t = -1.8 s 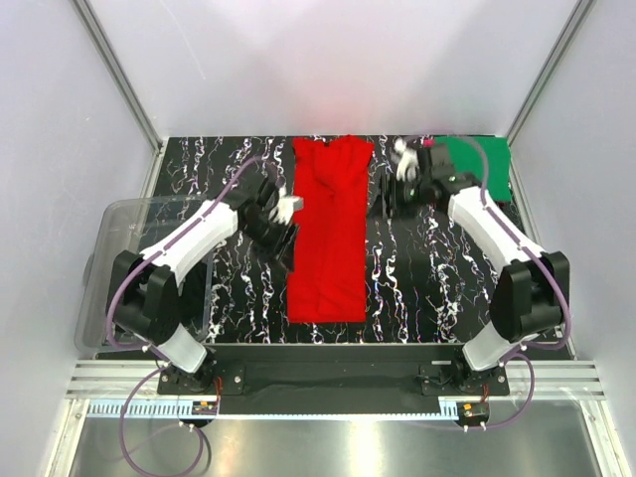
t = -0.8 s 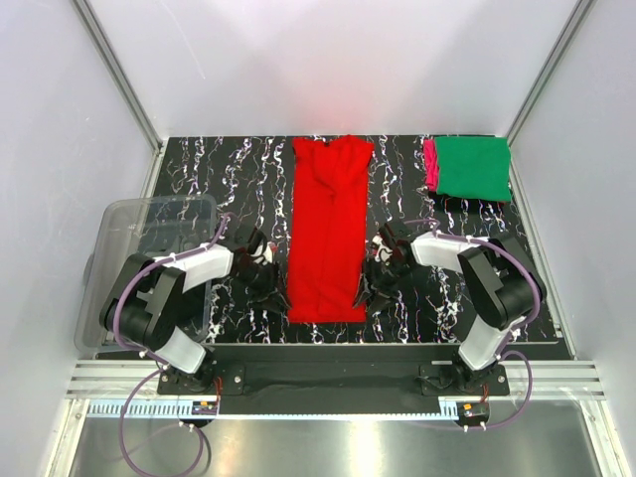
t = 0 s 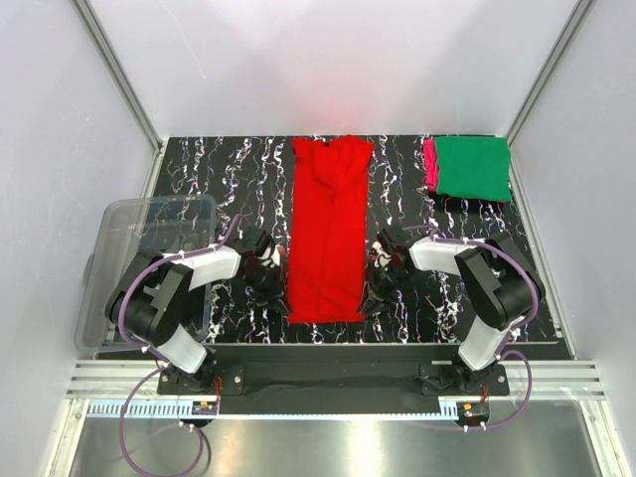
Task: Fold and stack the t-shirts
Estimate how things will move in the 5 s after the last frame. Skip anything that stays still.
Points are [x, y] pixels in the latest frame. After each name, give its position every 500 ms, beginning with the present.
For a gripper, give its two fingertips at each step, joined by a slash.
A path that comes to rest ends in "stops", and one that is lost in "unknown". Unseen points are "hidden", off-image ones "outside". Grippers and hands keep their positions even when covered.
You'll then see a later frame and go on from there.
red t-shirt: [329, 229] [330, 219] [331, 205] [331, 198] stops
left gripper: [288, 315]/[292, 312] [291, 288]/[295, 286] [293, 247]/[297, 245] [295, 221]/[299, 219] [287, 213]/[304, 210] [286, 244]/[305, 237] [291, 257]/[305, 247] [295, 257]/[303, 251] [297, 256]/[302, 253] [297, 252]/[301, 250] [294, 246]/[298, 243]
right gripper: [359, 312]/[364, 315] [363, 286]/[368, 288] [364, 248]/[368, 250] [363, 221]/[367, 223] [362, 207]/[375, 210] [366, 240]/[383, 245] [362, 249]/[379, 257] [361, 248]/[373, 253] [365, 248]/[372, 251] [367, 245]/[372, 247] [373, 235]/[377, 238]

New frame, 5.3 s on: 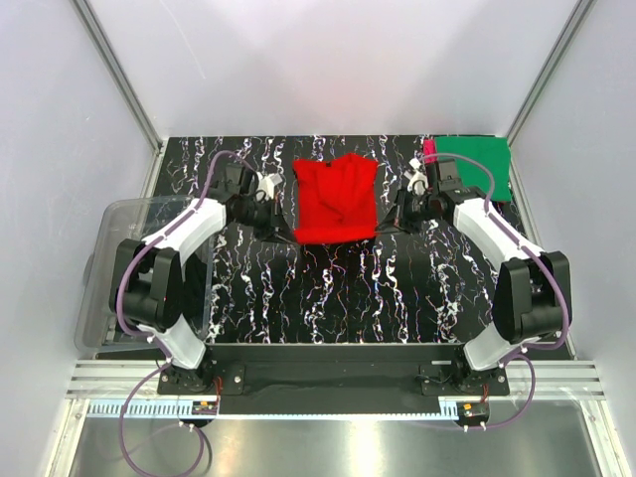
red t-shirt: [336, 199] [337, 191] [337, 183] [337, 183] [337, 183] [337, 183] [334, 184] [344, 184] [377, 181] [416, 171] [431, 163]
left gripper: [292, 242]/[296, 240] [296, 189]/[303, 187] [294, 167]/[307, 164] [297, 179]/[308, 176] [292, 204]/[302, 204] [289, 201]/[301, 200] [292, 201]/[303, 199] [285, 201]/[296, 201] [274, 199]/[287, 202] [279, 188]/[293, 193] [283, 191]/[297, 196]
right gripper: [376, 230]/[380, 233] [371, 181]/[380, 185] [369, 145]/[385, 152] [376, 149]/[392, 157] [367, 168]/[384, 178] [358, 167]/[375, 177] [353, 174]/[366, 180] [366, 174]/[370, 176] [397, 161]/[401, 163] [437, 152]/[441, 154] [451, 144]/[455, 146]

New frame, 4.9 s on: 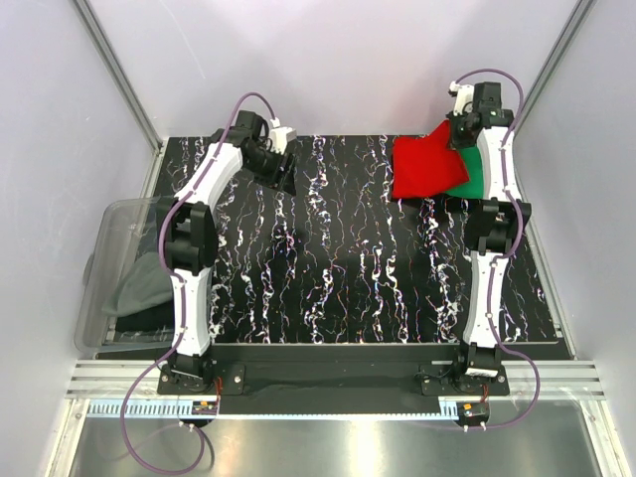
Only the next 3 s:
red t-shirt: [427, 165] [446, 155] [451, 150] [458, 155] [465, 162] [470, 160] [472, 160]
left gripper: [281, 190]/[295, 195] [290, 194]/[304, 199] [291, 195]/[305, 200] [293, 195]/[306, 201] [296, 197]/[309, 203] [298, 202]/[311, 208] [297, 203]/[310, 209]
right gripper: [448, 146]/[452, 148] [462, 133]/[466, 135] [465, 128]/[469, 130] [479, 137]/[483, 139] [493, 151]/[497, 153] [496, 150]/[500, 152] [498, 133]/[511, 139]

